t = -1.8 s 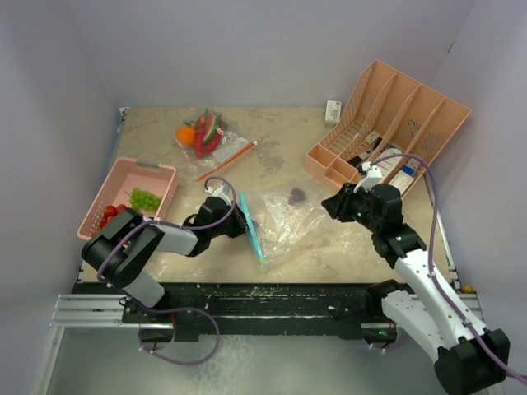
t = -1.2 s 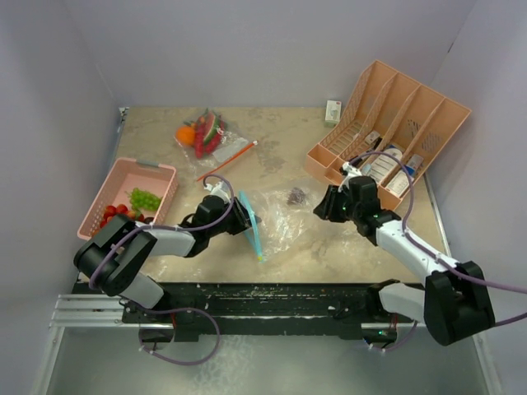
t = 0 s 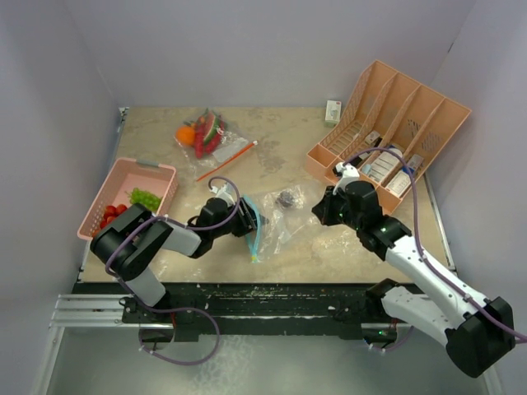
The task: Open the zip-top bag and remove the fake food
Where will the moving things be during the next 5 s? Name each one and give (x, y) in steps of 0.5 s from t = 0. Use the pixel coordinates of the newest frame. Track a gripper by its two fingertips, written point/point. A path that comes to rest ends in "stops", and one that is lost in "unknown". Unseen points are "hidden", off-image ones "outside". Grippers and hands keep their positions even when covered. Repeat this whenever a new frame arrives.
clear bag with blue zipper: (282, 220) (283, 221) (283, 223) (281, 225) (280, 228) (288, 230) (295, 233) (294, 238) stops
dark purple fake fruit: (286, 199) (285, 201) (284, 203) (285, 206) (287, 213) (291, 210) (295, 209) (290, 211) (287, 214) (284, 216) (280, 217)
robot's left gripper: (260, 224)/(268, 220) (266, 219)/(278, 214) (268, 217)/(274, 215) (264, 218)/(276, 213) (266, 217)/(274, 215) (265, 218)/(273, 216) (270, 218)/(279, 217) (273, 222)/(284, 221) (279, 222)/(294, 223) (278, 218)/(291, 220) (262, 213)/(284, 221)
robot's right gripper: (313, 209)/(313, 209) (314, 205)/(314, 205) (309, 211)/(309, 211) (307, 216)/(307, 216) (300, 219)/(321, 218) (330, 200)/(336, 201) (306, 201)/(306, 201) (297, 209)/(297, 209) (295, 216)/(295, 216) (294, 219)/(294, 219) (293, 222)/(293, 222)

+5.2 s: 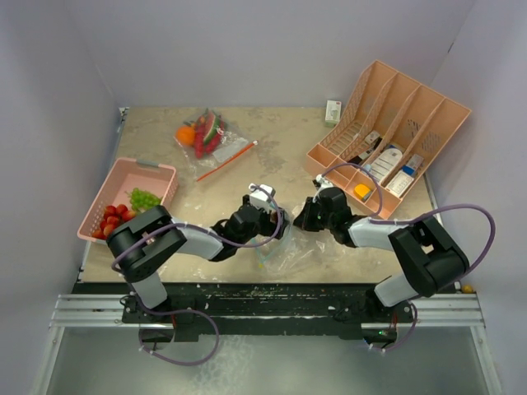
clear bag with blue zipper: (293, 242) (293, 241) (290, 239) (288, 239) (290, 240) (291, 240) (295, 240) (298, 239) (294, 233) (291, 167) (295, 165)
dark purple fake fruit: (278, 217) (279, 216) (259, 209) (188, 175) hidden hidden (137, 206) stops
robot's left gripper: (266, 212)/(287, 221) (278, 214)/(287, 218) (261, 212)/(270, 215) (180, 182)/(191, 179) (131, 190)/(144, 180) (129, 190)/(152, 171) (180, 205)/(205, 195) (186, 210)/(210, 201) (191, 208)/(215, 198) (192, 208)/(215, 198) (195, 207)/(218, 197)
robot's right gripper: (293, 222)/(293, 222) (294, 223)/(294, 223) (294, 225)/(294, 225) (293, 224)/(293, 224) (295, 225)/(295, 225) (297, 226)/(297, 226) (299, 215)/(316, 216) (321, 214)/(343, 221) (320, 213)/(320, 213) (313, 132)/(313, 132) (315, 130)/(319, 131)

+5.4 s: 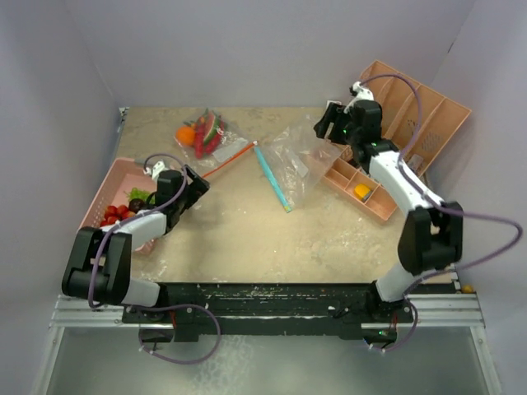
red-zipper bag of fake food: (212, 143) (214, 140) (216, 138) (219, 151) (223, 167) (227, 183) (230, 198) (233, 210) stops
robot's left gripper: (189, 199)/(207, 183) (200, 175)/(214, 158) (207, 161)/(210, 156) (217, 151)/(217, 151) (226, 184)/(226, 184) (228, 215)/(228, 215) (224, 224)/(224, 224) (225, 230)/(225, 230) stops
robot's right gripper: (316, 127)/(335, 131) (326, 177)/(345, 180) (324, 182)/(341, 185) (324, 184)/(340, 187) (322, 186)/(339, 188) (287, 198)/(303, 198) (277, 198)/(288, 202) (273, 193)/(280, 197) (272, 196)/(279, 201) (277, 199)/(285, 205) (276, 198)/(276, 198)

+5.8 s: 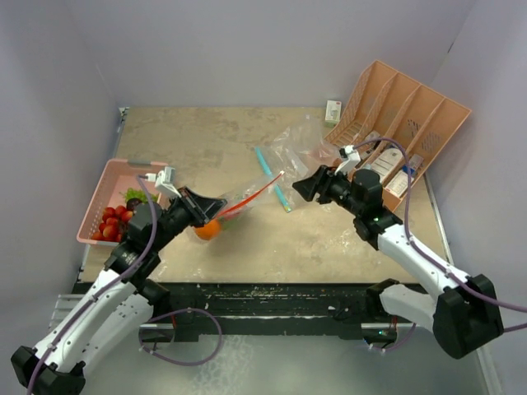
red-zipper bag of fake food: (233, 210) (239, 216) (247, 214) (258, 210) (272, 206) (272, 211) (272, 215) (274, 216) (277, 216) (279, 216) (282, 219)
robot's left gripper: (225, 201)/(225, 201) (234, 197)/(234, 197) (240, 194)/(240, 194) (229, 187)/(243, 186) (243, 174)/(260, 188) (272, 154)/(282, 180) (282, 199)/(283, 215) (285, 204)/(285, 204) (283, 196)/(283, 196) (283, 193)/(284, 202) (300, 189)/(300, 210)
robot's right gripper: (294, 184)/(307, 183) (285, 198)/(298, 183) (288, 202)/(289, 186) (292, 196)/(292, 196) (295, 197)/(295, 197) (290, 206)/(290, 206) (290, 208)/(291, 208) (292, 208)/(296, 199) (294, 205)/(295, 203) stops

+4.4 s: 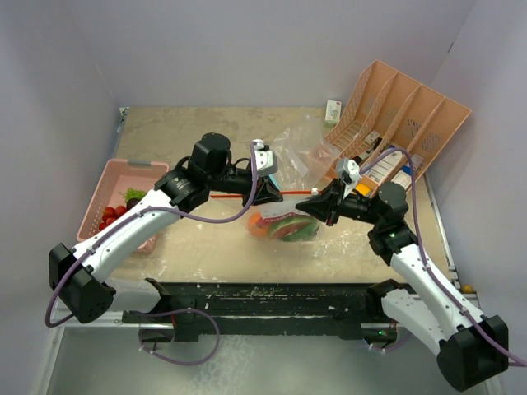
red-zipper bag of fake food: (278, 216) (282, 219) (284, 221) (285, 223) (287, 223) (291, 219) (294, 215) (297, 210) (300, 206) (303, 202) (306, 198)
robot's left gripper: (283, 196)/(283, 198) (294, 187)/(295, 208) (318, 191)/(317, 209) (320, 196)/(319, 198) (319, 196)/(319, 197) (311, 195)/(311, 196) (287, 191)/(287, 192) (262, 197)/(262, 198) (246, 204)/(247, 205) (243, 199)/(253, 212) (256, 169)/(268, 186)
robot's right gripper: (296, 204)/(296, 204) (296, 206)/(296, 206) (296, 207)/(296, 207) (297, 209)/(297, 209) (300, 206)/(300, 206) (303, 200)/(303, 200) (308, 184)/(308, 184) (316, 168)/(316, 168) (318, 161)/(318, 161) (322, 159)/(322, 159) (316, 173)/(316, 173)

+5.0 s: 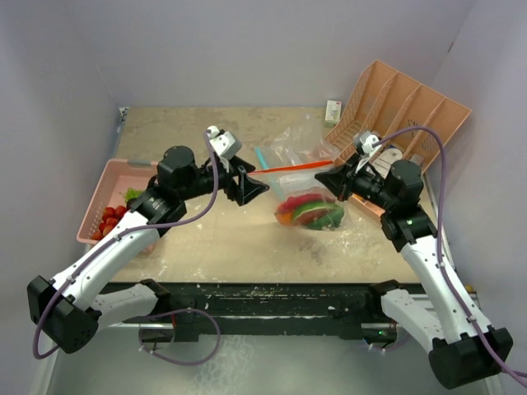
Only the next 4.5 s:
clear bag with blue zipper: (298, 163) (298, 162) (297, 162) (297, 161) (296, 161) (296, 161) (296, 161) (297, 161) (304, 159) (310, 162)
red-zipper bag of fake food: (306, 197) (289, 192) (272, 187) (255, 181) (235, 176) (229, 176) (230, 176) (233, 176) (265, 184) (267, 200)
robot's left gripper: (256, 168)/(268, 185) (272, 166)/(281, 185) (286, 185)/(286, 185) (254, 166)/(254, 166) (259, 176)/(260, 176) (248, 161)/(269, 173) (218, 146)/(246, 155) (236, 162)/(236, 162) (265, 161)/(265, 161) (252, 186)/(252, 186)
robot's right gripper: (316, 174)/(316, 174) (308, 183)/(308, 183) (310, 181)/(310, 181) (312, 177)/(323, 172) (309, 184)/(322, 180) (304, 194)/(319, 192) stops

